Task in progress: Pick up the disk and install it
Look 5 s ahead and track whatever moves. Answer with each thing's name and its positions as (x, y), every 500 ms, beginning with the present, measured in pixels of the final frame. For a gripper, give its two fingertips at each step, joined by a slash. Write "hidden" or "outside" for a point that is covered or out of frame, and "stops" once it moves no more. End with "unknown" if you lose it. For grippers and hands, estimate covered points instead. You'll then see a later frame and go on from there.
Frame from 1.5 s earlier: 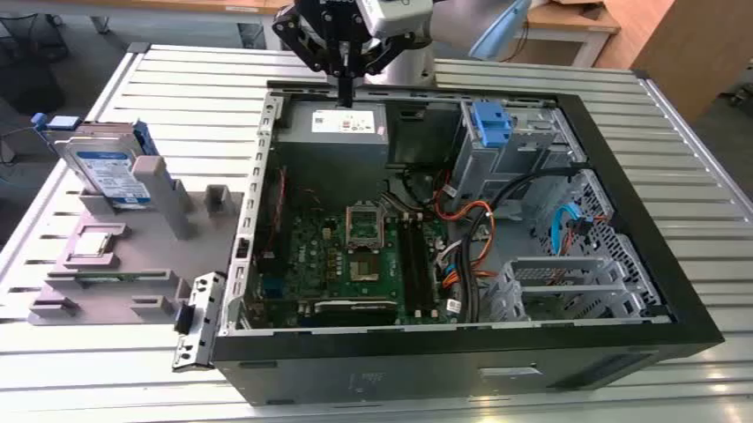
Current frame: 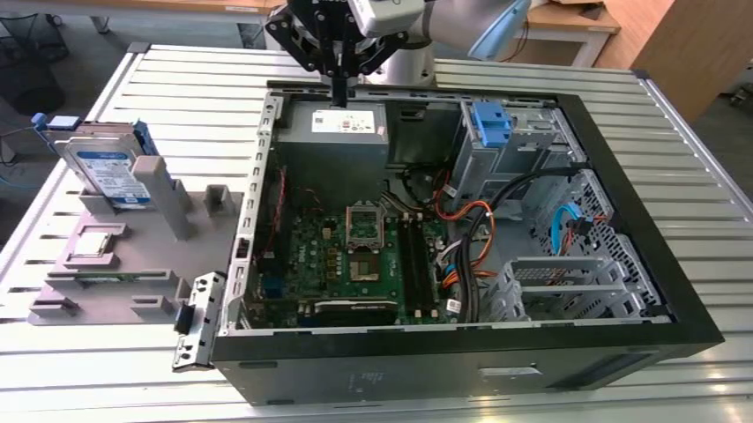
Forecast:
gripper: (344, 106)/(344, 106) (344, 106)/(343, 106) (343, 106)/(342, 106) (339, 106)/(338, 106) (333, 106)/(333, 106) (328, 106)/(328, 106) (320, 106)/(320, 106) stops

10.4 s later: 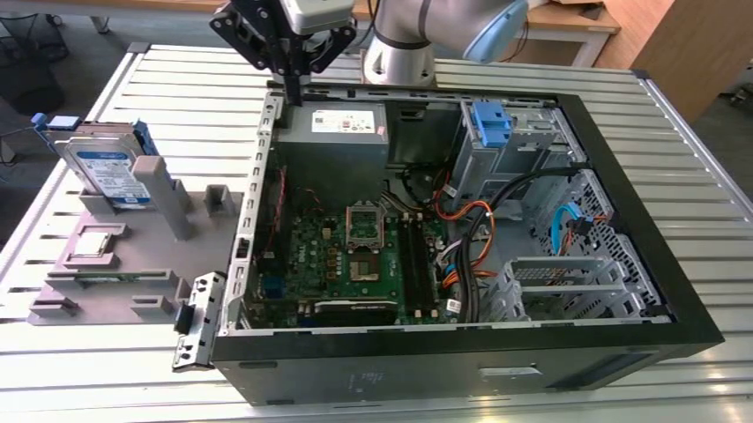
gripper: (300, 106)/(300, 106) (299, 106)/(298, 106) (297, 106)/(297, 106) (296, 106)/(295, 106) (295, 106)/(294, 106) (294, 106)/(293, 106) (292, 106)/(292, 106) (290, 106)/(289, 106) (286, 106)/(286, 106) (281, 105)/(280, 105) (275, 105)/(275, 105)

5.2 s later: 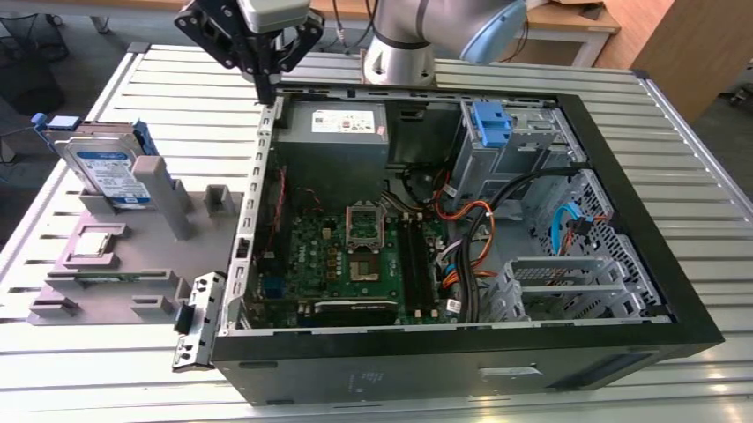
gripper: (273, 105)/(272, 105) (267, 105)/(266, 105) (260, 105)/(260, 105) (254, 105)/(254, 105) (248, 105)/(247, 105) (241, 105)/(240, 105) (235, 106)/(235, 106) (229, 106)/(228, 106) (222, 106)/(222, 106) stops

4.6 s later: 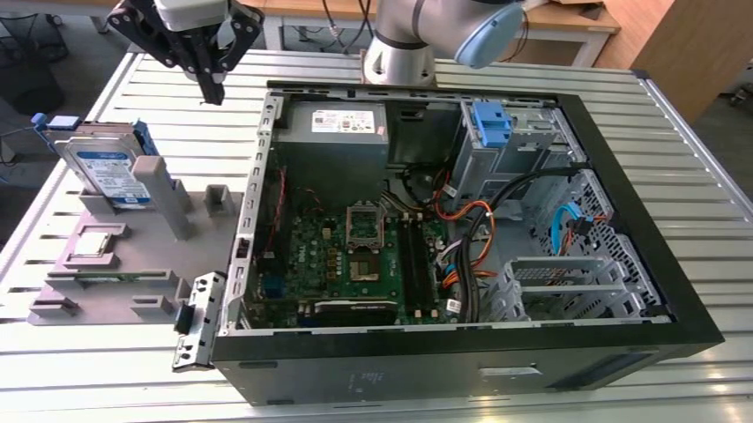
gripper: (221, 106)/(221, 106) (221, 106)/(220, 106) (219, 106)/(218, 106) (216, 106)/(215, 106) (212, 106)/(211, 106) (208, 106)/(207, 106) (203, 106)/(202, 106) (197, 106)/(197, 106) (193, 106)/(192, 106) (189, 106)/(188, 106) (185, 106)/(185, 106)

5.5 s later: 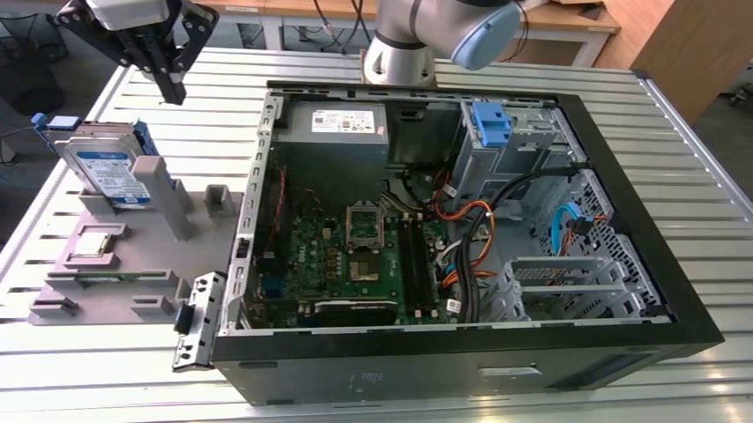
gripper: (182, 106)/(182, 106) (182, 106)/(181, 106) (182, 106)/(181, 106) (179, 106)/(178, 106) (173, 107)/(173, 107) (169, 108)/(169, 108) (165, 109)/(164, 109) (161, 110)/(160, 109) stops

